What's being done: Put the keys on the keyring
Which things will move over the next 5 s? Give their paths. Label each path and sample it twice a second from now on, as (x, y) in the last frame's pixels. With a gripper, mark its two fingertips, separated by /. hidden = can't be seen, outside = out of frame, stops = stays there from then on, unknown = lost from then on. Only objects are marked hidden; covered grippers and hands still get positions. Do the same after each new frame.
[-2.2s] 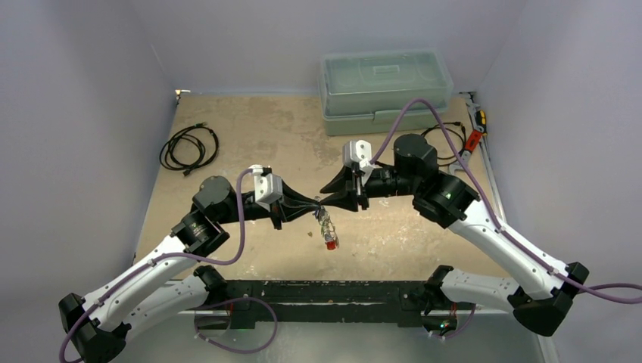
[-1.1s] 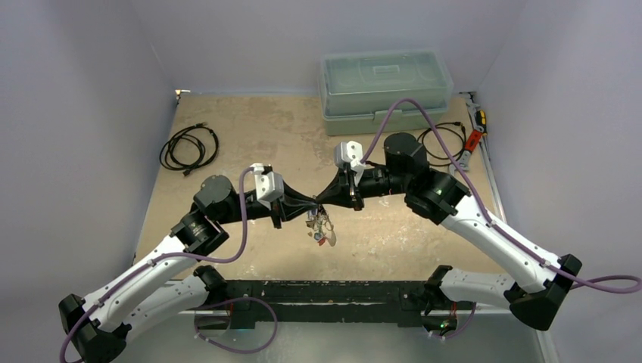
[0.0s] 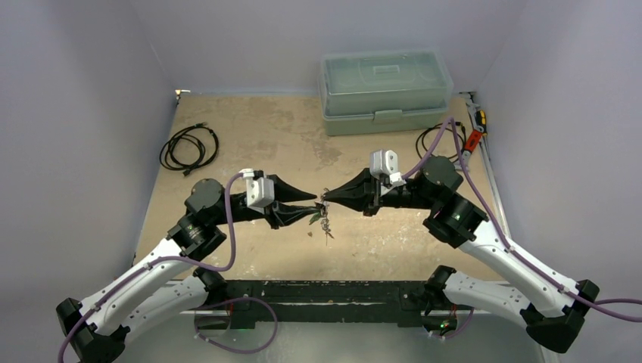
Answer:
metal keyring plate with tagged keys: (324, 219) (333, 228) (327, 224) (325, 227) (322, 230) (320, 230) (321, 225) (322, 224) (323, 223) (325, 226) (330, 231)
robot's left gripper: (317, 197)/(319, 207) (321, 202)/(322, 210) (323, 209)/(323, 211) (323, 208)/(323, 210) (315, 191)/(317, 209) (310, 189)/(313, 206) (306, 187)/(309, 203) (316, 189)/(317, 199) (319, 190)/(320, 203) (323, 194)/(324, 206) (324, 199)/(324, 202)

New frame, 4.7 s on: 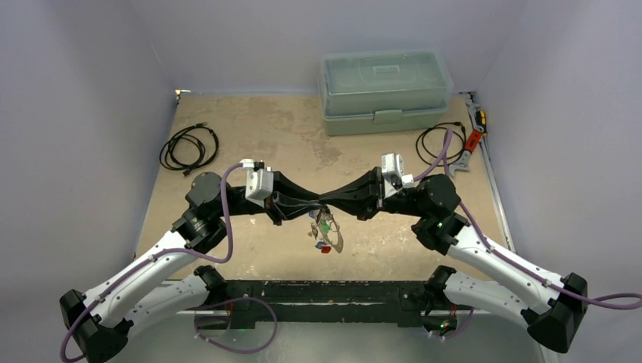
metal keyring plate with tagged keys: (327, 230) (331, 232) (331, 233) (328, 233) (328, 235) (329, 235) (332, 230) (324, 235) (330, 215) (320, 214) (320, 219)
robot's left gripper: (324, 198)/(324, 203) (323, 199)/(324, 202) (322, 203)/(323, 206) (321, 205)/(321, 208) (323, 209)/(323, 212) (324, 212)/(324, 214) (323, 212)/(323, 214) (320, 201)/(322, 220) (302, 179)/(309, 198) (310, 182)/(315, 200) (311, 186)/(314, 199)
robot's right gripper: (320, 197)/(320, 197) (320, 196)/(320, 196) (326, 200)/(327, 187) (325, 192)/(327, 179) (325, 206)/(326, 195) (323, 210)/(323, 200) (321, 210)/(321, 207) (321, 206)/(321, 206) (331, 191)/(331, 191) (326, 193)/(326, 193) (325, 187)/(325, 187)

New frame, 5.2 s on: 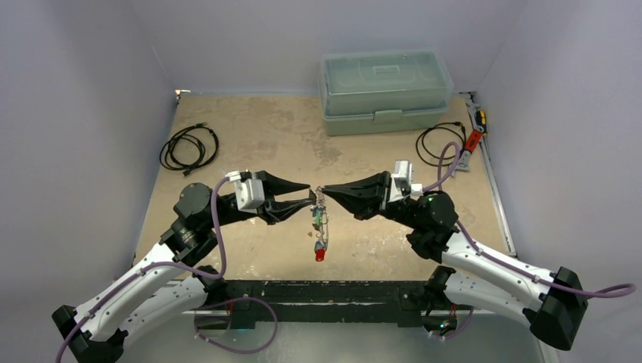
robot's left gripper: (311, 186)/(314, 198) (312, 188)/(314, 196) (312, 186)/(315, 199) (314, 191)/(314, 194) (315, 192)/(316, 195) (312, 188)/(315, 202) (307, 186)/(311, 205) (308, 190)/(310, 201) (309, 193)/(311, 200) (310, 196)/(311, 201) (310, 199)/(311, 201)
robot's right gripper: (324, 188)/(324, 188) (321, 187)/(321, 187) (319, 190)/(319, 190) (318, 190)/(318, 190) (314, 189)/(314, 189) (312, 191)/(312, 191) (314, 192)/(314, 192) (315, 194)/(315, 194) (314, 198)/(314, 198) (309, 200)/(309, 200) (308, 200)/(308, 199)

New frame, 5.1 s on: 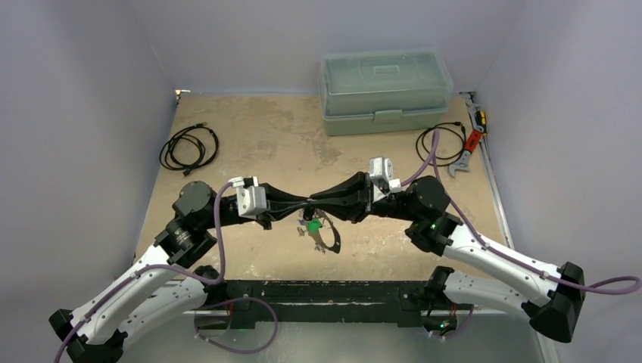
metal keyring plate with tagged keys: (323, 230) (324, 230) (323, 230) (324, 230) (320, 231) (319, 220) (321, 210) (324, 204) (322, 215) (320, 236) (324, 231)
robot's left gripper: (311, 199)/(312, 201) (315, 203)/(315, 205) (317, 208)/(318, 210) (318, 208)/(318, 210) (317, 208)/(317, 209) (309, 187)/(313, 207) (288, 170)/(303, 195) (293, 178)/(304, 201) (288, 180)/(298, 200) (308, 203)/(310, 222) (313, 204)/(314, 228)
robot's right gripper: (310, 202)/(310, 197) (321, 196)/(324, 181) (322, 207)/(323, 195) (319, 207)/(319, 198) (317, 206)/(317, 206) (319, 198)/(319, 198) (326, 173)/(326, 173) (331, 167)/(331, 167) (326, 195)/(326, 195) (317, 209)/(317, 209) (316, 207)/(316, 207)

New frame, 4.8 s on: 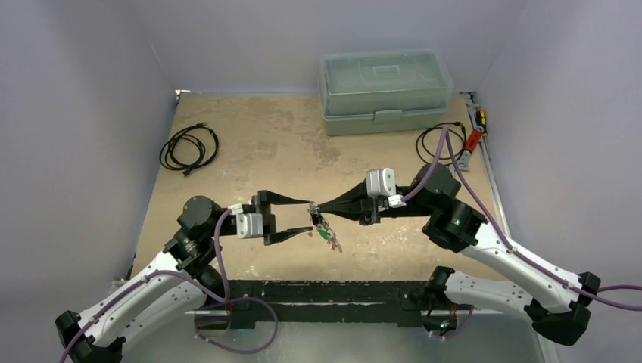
metal keyring plate with tagged keys: (325, 229) (322, 236) (337, 223) (325, 225) (317, 220) (317, 218) (321, 216) (326, 212) (326, 210) (321, 212) (316, 214)
robot's left gripper: (311, 203)/(313, 226) (314, 208)/(315, 223) (315, 210)/(315, 220) (312, 205)/(314, 222) (305, 192)/(310, 212) (310, 193)/(313, 208) (315, 194)/(318, 209) (317, 200)/(318, 208) (315, 204)/(315, 206) (313, 200)/(314, 202) (316, 197)/(316, 198)
robot's right gripper: (317, 207)/(317, 207) (316, 206)/(316, 206) (316, 203)/(316, 203) (318, 198)/(318, 198) (321, 192)/(321, 192) (322, 190)/(322, 190) (319, 190)/(319, 190) (317, 192)/(317, 192) (319, 195)/(319, 195) (323, 196)/(324, 195) (326, 202)/(332, 182)

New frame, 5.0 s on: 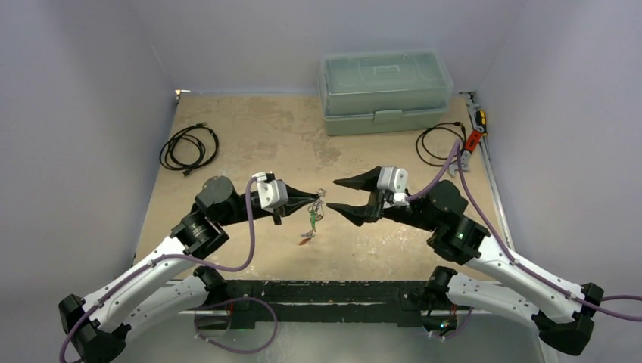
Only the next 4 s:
metal keyring plate with tagged keys: (316, 215) (329, 199) (340, 187) (360, 170) (360, 207) (355, 222) (360, 227) stops
robot's left gripper: (316, 196)/(316, 197) (322, 183)/(323, 184) (332, 171)/(333, 173) (366, 142)/(366, 143) (328, 209)/(328, 210) (321, 222)/(322, 223) (329, 236)/(340, 248) (288, 178)/(314, 196) (262, 172)/(293, 185)
robot's right gripper: (327, 202)/(333, 181) (335, 199)/(352, 171) (343, 187)/(369, 164) (377, 172)/(408, 163) (388, 175)/(418, 169) (383, 177)/(412, 172) (379, 183)/(407, 186) (357, 197)/(383, 203) (333, 205)/(359, 212)

